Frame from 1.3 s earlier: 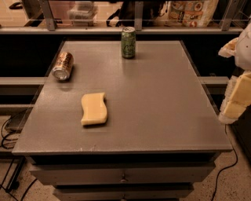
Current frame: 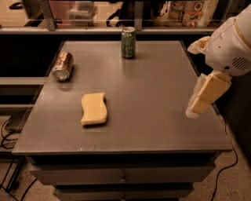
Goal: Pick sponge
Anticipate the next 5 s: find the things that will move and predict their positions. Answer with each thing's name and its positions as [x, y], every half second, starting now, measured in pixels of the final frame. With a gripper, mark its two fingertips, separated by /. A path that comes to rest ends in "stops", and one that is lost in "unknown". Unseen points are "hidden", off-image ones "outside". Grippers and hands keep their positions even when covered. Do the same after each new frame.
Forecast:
yellow sponge: [94, 109] [94, 109] [94, 109] [94, 109] [94, 109] [94, 109] [94, 115] [102, 105] [123, 81] [141, 60] [141, 60]
green soda can: [128, 43] [128, 43] [128, 43] [128, 43] [128, 43] [128, 43] [128, 43] [128, 43] [128, 36] [128, 29] hidden
robot gripper: [190, 115]/[189, 50] [162, 115]/[161, 57] [138, 118]/[138, 64] [117, 122]/[118, 72] [102, 127]/[105, 79] [91, 130]/[95, 86] [87, 123]/[89, 97] [95, 109]/[97, 91] [112, 82]/[112, 72] [130, 50]/[129, 46] [141, 34]/[141, 30]

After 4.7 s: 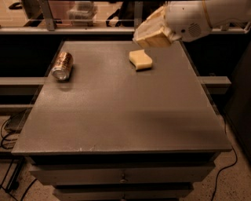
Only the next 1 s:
robot gripper: [135, 41]/[135, 37] [141, 38]/[141, 32] [140, 48]/[141, 38]

